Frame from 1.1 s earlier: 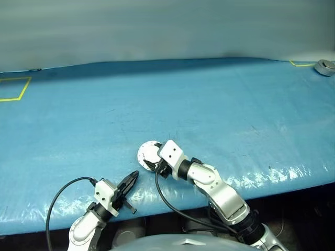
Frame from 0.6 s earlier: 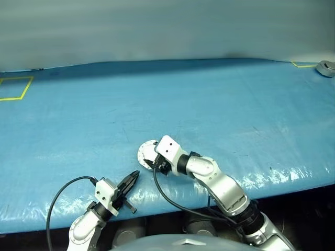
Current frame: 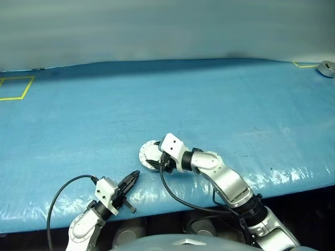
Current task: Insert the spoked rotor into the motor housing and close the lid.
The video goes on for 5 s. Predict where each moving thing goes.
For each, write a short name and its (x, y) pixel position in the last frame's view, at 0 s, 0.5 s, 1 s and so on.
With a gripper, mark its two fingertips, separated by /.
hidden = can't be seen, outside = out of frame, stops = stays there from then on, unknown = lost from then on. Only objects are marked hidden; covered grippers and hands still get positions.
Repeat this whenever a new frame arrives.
left gripper: (138, 170)/(140, 172) (137, 169)/(139, 170) (126, 140)/(128, 142) (141, 151)/(141, 153) (142, 152)/(142, 154) (141, 151)/(141, 153) (141, 150)/(141, 153) (139, 150)/(139, 153) (137, 149)/(137, 153) stops
right gripper: (146, 160)/(154, 143) (144, 159)/(153, 143) (144, 159)/(153, 143) (144, 159)/(153, 143) (144, 159)/(154, 143) (158, 152)/(172, 140) (163, 150)/(175, 148) (161, 153)/(166, 156) (159, 151)/(162, 156) stops

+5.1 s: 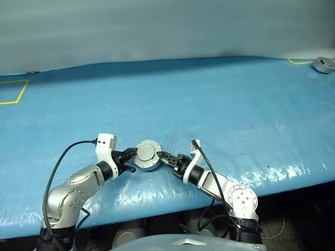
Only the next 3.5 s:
round silver lid: (147, 153) (145, 145) (142, 134) (139, 127) (135, 127) (136, 118) (137, 108) (129, 110)
round metal motor housing: (149, 156) (146, 148) (143, 138) (139, 130) (135, 130) (136, 120) (137, 111) (130, 113)
left gripper: (137, 148)/(137, 153) (138, 139)/(137, 148) (138, 130)/(137, 141) (137, 122)/(136, 135) (135, 121)/(133, 134) (137, 113)/(134, 124) (139, 104)/(136, 113) (132, 115)/(129, 122)
right gripper: (157, 152)/(160, 158) (155, 144)/(158, 150) (154, 133)/(156, 141) (151, 125)/(153, 134) (152, 137)/(161, 139) (160, 152)/(178, 141) (163, 154)/(182, 140) (162, 158)/(181, 144)

